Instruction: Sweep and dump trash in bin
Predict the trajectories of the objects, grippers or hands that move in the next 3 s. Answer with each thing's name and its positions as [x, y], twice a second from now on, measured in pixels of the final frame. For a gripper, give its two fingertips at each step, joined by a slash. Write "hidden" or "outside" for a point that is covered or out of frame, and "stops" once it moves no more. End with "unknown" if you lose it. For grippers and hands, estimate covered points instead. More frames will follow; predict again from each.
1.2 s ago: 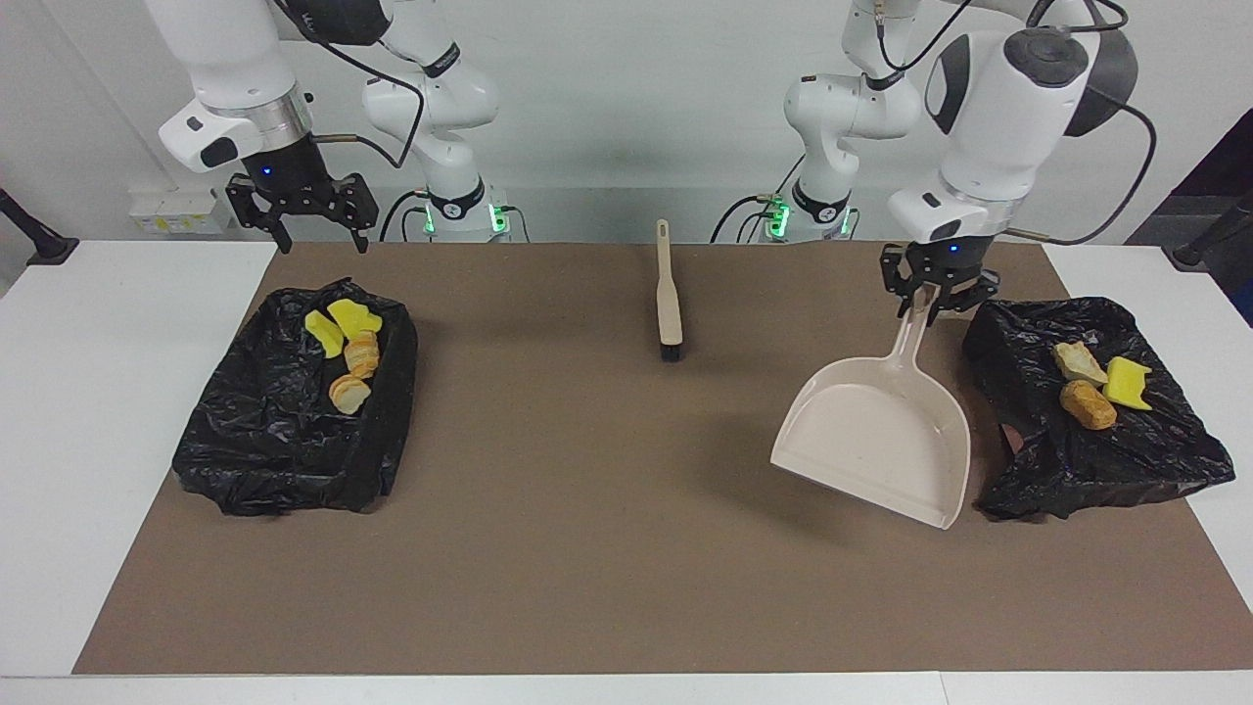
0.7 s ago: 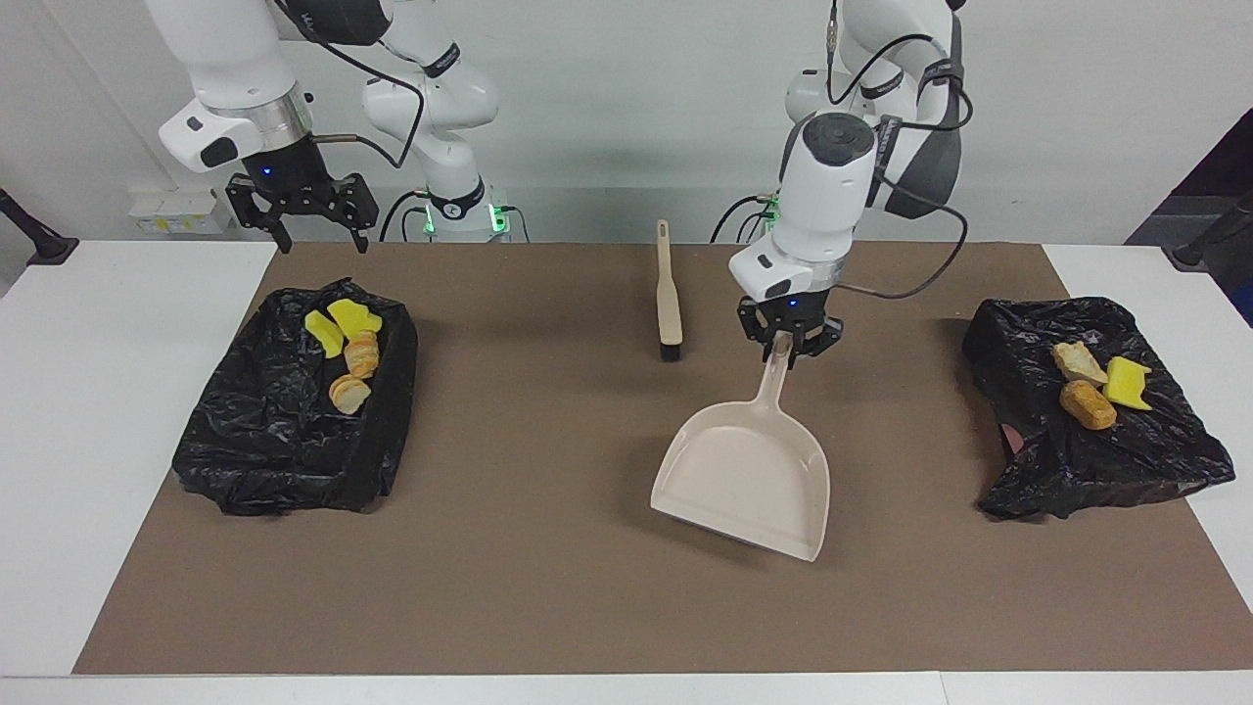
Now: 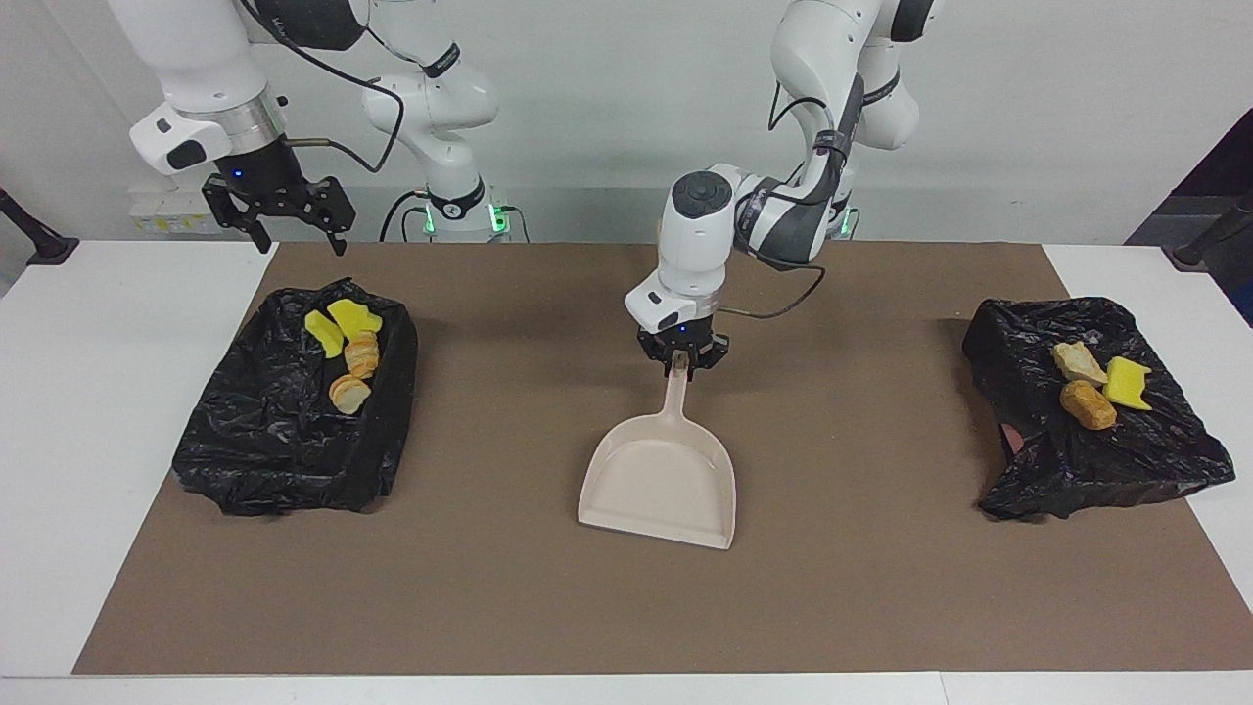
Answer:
robot's left gripper: [668, 375]/[689, 378] [676, 362]/[731, 367] [782, 388]/[839, 383] [894, 365]/[955, 363] [965, 334]/[1029, 335] [968, 287]/[1033, 289] [964, 254]/[1029, 256]

